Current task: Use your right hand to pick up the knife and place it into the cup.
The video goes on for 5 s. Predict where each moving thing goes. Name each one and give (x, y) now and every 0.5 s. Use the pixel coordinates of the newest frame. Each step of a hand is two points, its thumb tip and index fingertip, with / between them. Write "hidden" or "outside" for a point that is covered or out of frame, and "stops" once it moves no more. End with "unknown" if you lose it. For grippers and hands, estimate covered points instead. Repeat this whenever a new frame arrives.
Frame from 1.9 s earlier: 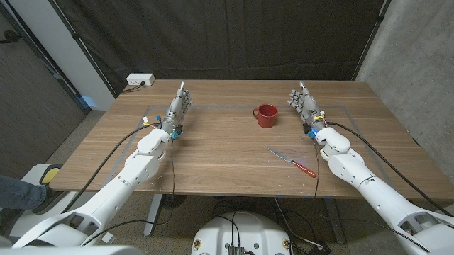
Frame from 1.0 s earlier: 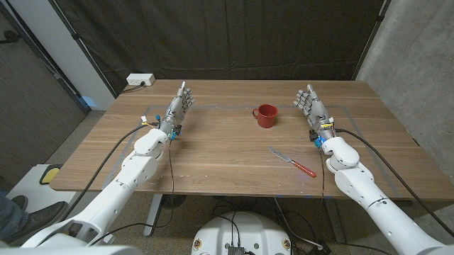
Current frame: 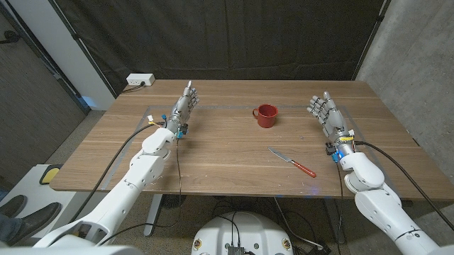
left hand: (191, 81)/(195, 89) (192, 81)/(197, 89) (192, 81)/(198, 89) (194, 80)/(200, 87) (197, 77)/(203, 84) stops
right hand: (326, 92)/(314, 97) (323, 100)/(312, 104) (322, 106)/(310, 109) (319, 113)/(309, 115) (312, 120)/(310, 123) (305, 127)/(310, 125) (299, 132)/(310, 126) (296, 136)/(308, 126) (292, 139)/(306, 128) (289, 143)/(302, 132) (288, 148)/(300, 136)

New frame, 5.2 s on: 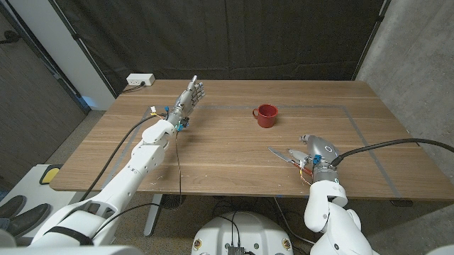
right hand: (288, 150)/(300, 138) (289, 156)/(301, 144) (290, 159)/(300, 147) (291, 161)/(300, 150) (292, 164)/(300, 154) (293, 166)/(301, 157) (294, 166)/(300, 158) (294, 166)/(299, 159) (294, 165)/(299, 158) stops

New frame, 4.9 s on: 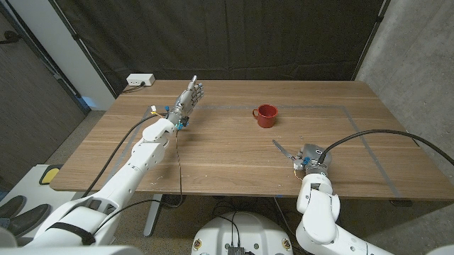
knife with red handle: (292, 158) (293, 158) (294, 159) (296, 157) (299, 151) (300, 142) (299, 130) (294, 119) (288, 108) (279, 99) (270, 93)
right hand: (294, 162)/(298, 155) (295, 162)/(298, 155) (295, 163)/(299, 156) (297, 160)/(301, 153) (300, 155)/(304, 148) (301, 146)/(304, 140) (301, 135)/(303, 130) (295, 123)/(297, 119) (290, 112)/(292, 108) (281, 104)/(282, 99) (273, 98)/(273, 93)

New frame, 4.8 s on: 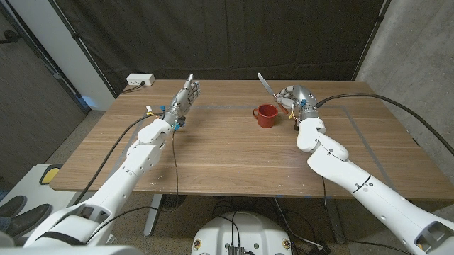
knife with red handle: (273, 94) (265, 91) (261, 91) (258, 92) (258, 96) (259, 99) (260, 102) (259, 103) (259, 102) (258, 102) (255, 106)
right hand: (276, 99)/(276, 95) (268, 96)/(267, 91) (264, 96)/(263, 91) (261, 97)/(260, 93) (261, 100)/(260, 96) (261, 103)/(261, 99) (262, 105)/(261, 101) stops

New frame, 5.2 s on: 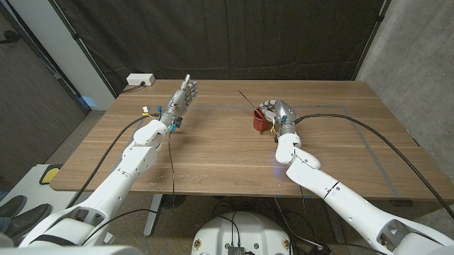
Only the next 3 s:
right hand: (261, 108)/(260, 105) (261, 110)/(262, 104) (260, 106)/(262, 100) (261, 98)/(265, 92) (266, 93)/(267, 91) (270, 87)/(270, 89) (274, 82)/(272, 88)

